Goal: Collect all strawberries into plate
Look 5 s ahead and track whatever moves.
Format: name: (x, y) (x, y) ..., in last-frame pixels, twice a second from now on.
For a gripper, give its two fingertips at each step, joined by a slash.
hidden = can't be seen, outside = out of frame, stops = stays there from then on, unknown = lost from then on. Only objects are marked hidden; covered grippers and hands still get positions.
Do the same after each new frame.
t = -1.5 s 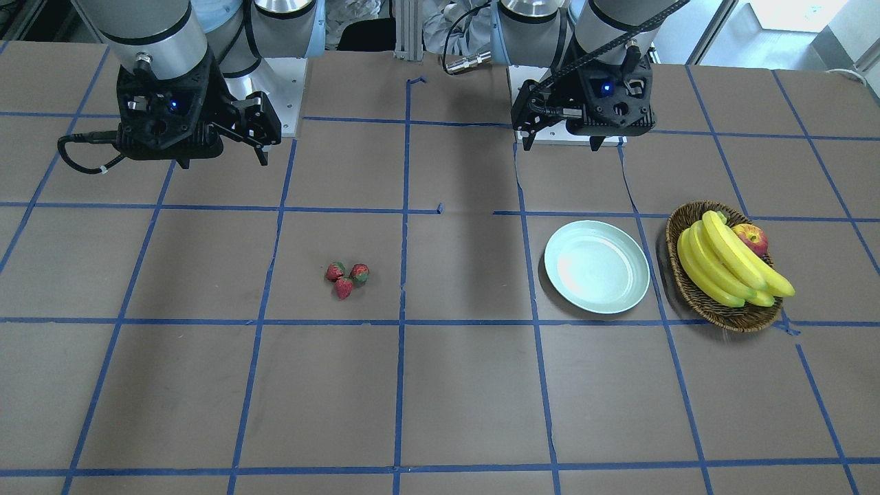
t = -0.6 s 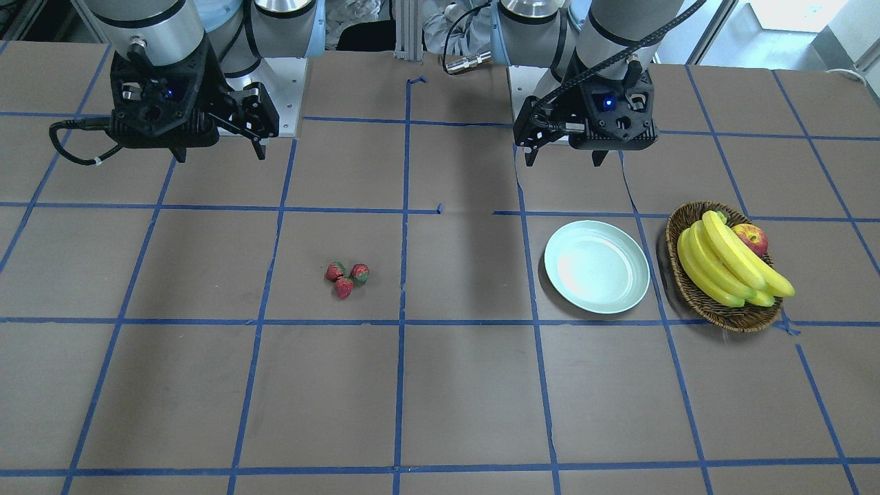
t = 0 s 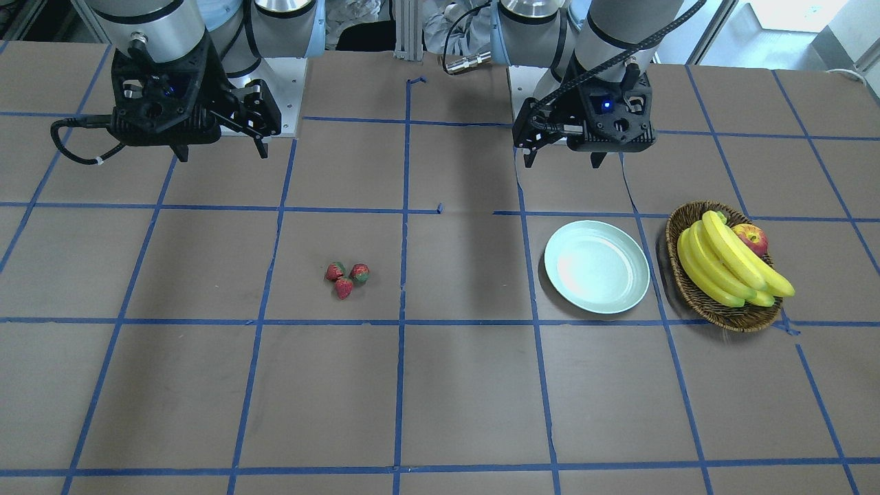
robot's right gripper: (262, 152)/(188, 155) (261, 156)/(187, 158) (256, 159)/(183, 160) (266, 171)/(196, 173) (284, 208)/(220, 209) (312, 256)/(255, 253) (334, 268)/(284, 260) (342, 283)/(295, 271) (350, 297)/(307, 284) (359, 296)/(319, 284) (356, 294)/(325, 285)

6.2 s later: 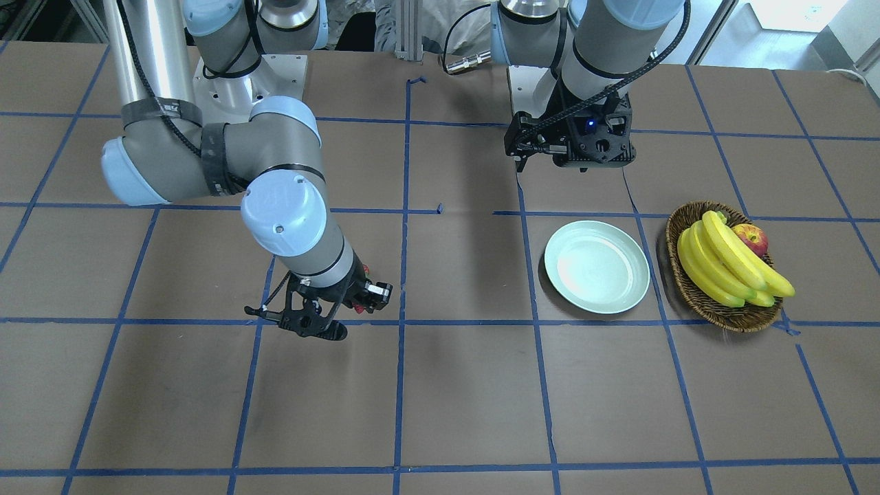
red strawberry: (359, 304) hidden hidden hidden hidden (448, 289) stops
robot's right gripper: (369, 306)/(351, 302) (425, 297)/(407, 294) (456, 290)/(439, 288) (461, 285)/(445, 284) (469, 284)/(434, 281) (450, 280)/(400, 277) (365, 282)/(314, 270) (334, 284)/(296, 252) (332, 289)/(306, 250) (335, 290)/(313, 251) (337, 289)/(317, 250)

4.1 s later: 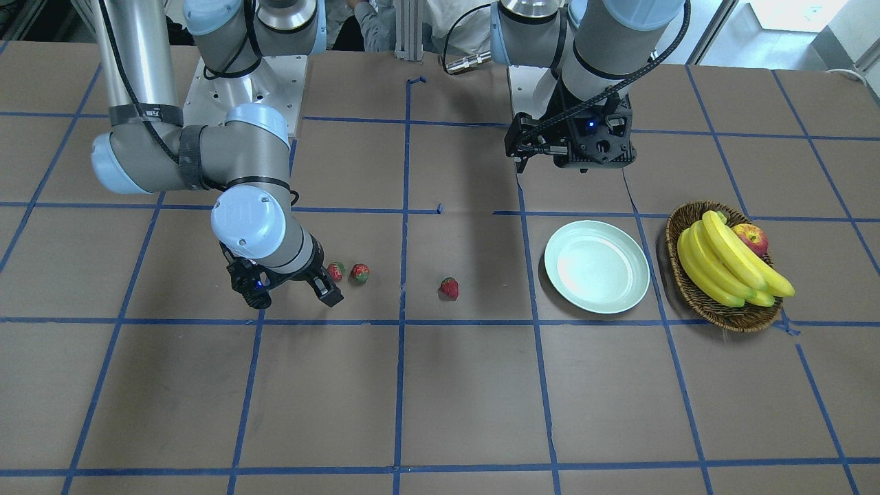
red strawberry: (334, 272) (334, 272) (334, 272) (334, 271) (326, 279) hidden hidden hidden hidden (421, 274) (426, 276)
robot's right gripper: (333, 290)/(308, 252) (335, 290)/(314, 251) (337, 287)/(319, 252) (336, 282)/(324, 258) (325, 283)/(319, 269) (340, 297)/(332, 283) (404, 281)/(393, 270) (434, 280)/(423, 269) (434, 277)/(423, 267) (436, 278)/(417, 260) (437, 280)/(401, 251)

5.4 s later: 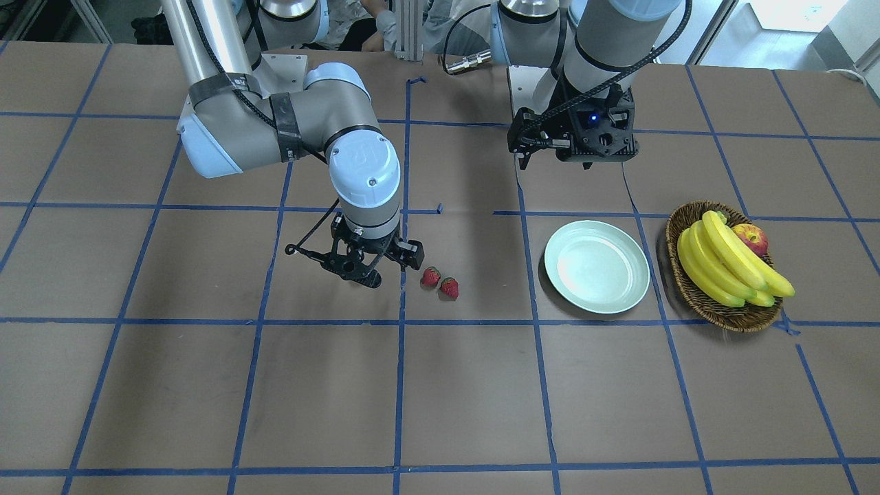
robot's left gripper: (580, 162)/(523, 162) (579, 162)/(522, 163) (579, 162)/(522, 163) (579, 163)/(522, 163) (578, 163)/(522, 163) (578, 163)/(522, 164) (579, 163)/(522, 163) (581, 161)/(523, 161) (598, 156)/(539, 158) (607, 154)/(547, 158) (607, 154)/(547, 158)
robot's right gripper: (403, 266)/(359, 247) (389, 257)/(340, 256) (382, 261)/(335, 264) (379, 259)/(335, 264) (364, 263)/(350, 265) (363, 272)/(350, 273) (387, 279)/(373, 279) (437, 266)/(424, 267) (461, 258)/(449, 260) (465, 254)/(451, 256) (477, 248)/(445, 254)

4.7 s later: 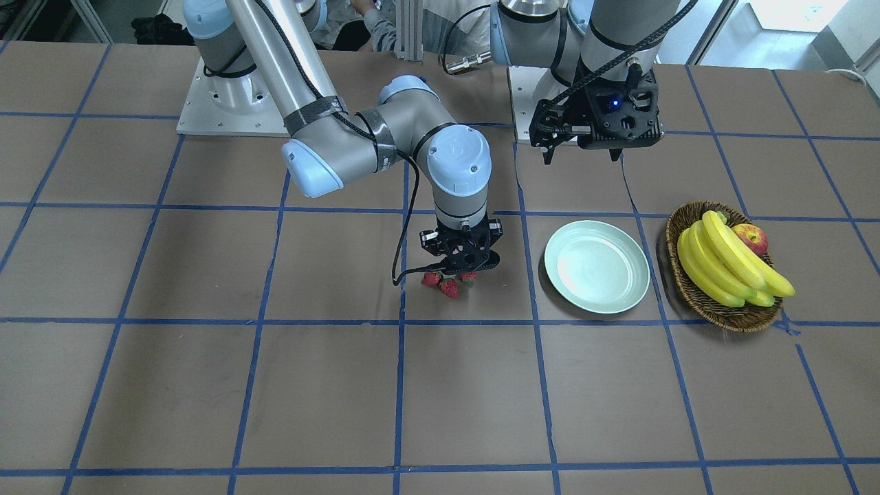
robot's left gripper: (607, 154)/(547, 158) (606, 154)/(546, 158) (600, 155)/(542, 161) (579, 169)/(522, 173) (550, 201)/(494, 202) (526, 221)/(472, 220) (507, 238)/(456, 236) (484, 246)/(437, 249) (478, 254)/(436, 258) (475, 257)/(436, 261) (464, 261)/(447, 263)
robot's right gripper: (469, 252)/(451, 255) (478, 244)/(431, 250) (397, 239)/(342, 241) (294, 217)/(230, 217) (264, 180)/(195, 181) (273, 146)/(203, 150) (287, 153)/(221, 156) (290, 161)/(226, 164) (292, 170)/(229, 173) stops

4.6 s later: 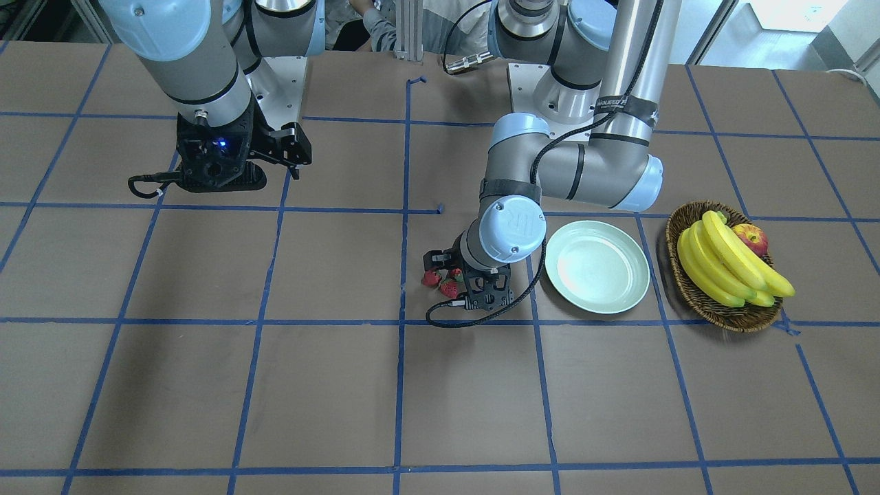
robot's left gripper: (475, 257)/(436, 261) (461, 261)/(449, 263) (458, 263)/(457, 263) (463, 263)/(462, 263) (474, 262)/(444, 265) (482, 259)/(437, 263) (477, 262)/(432, 266) stops

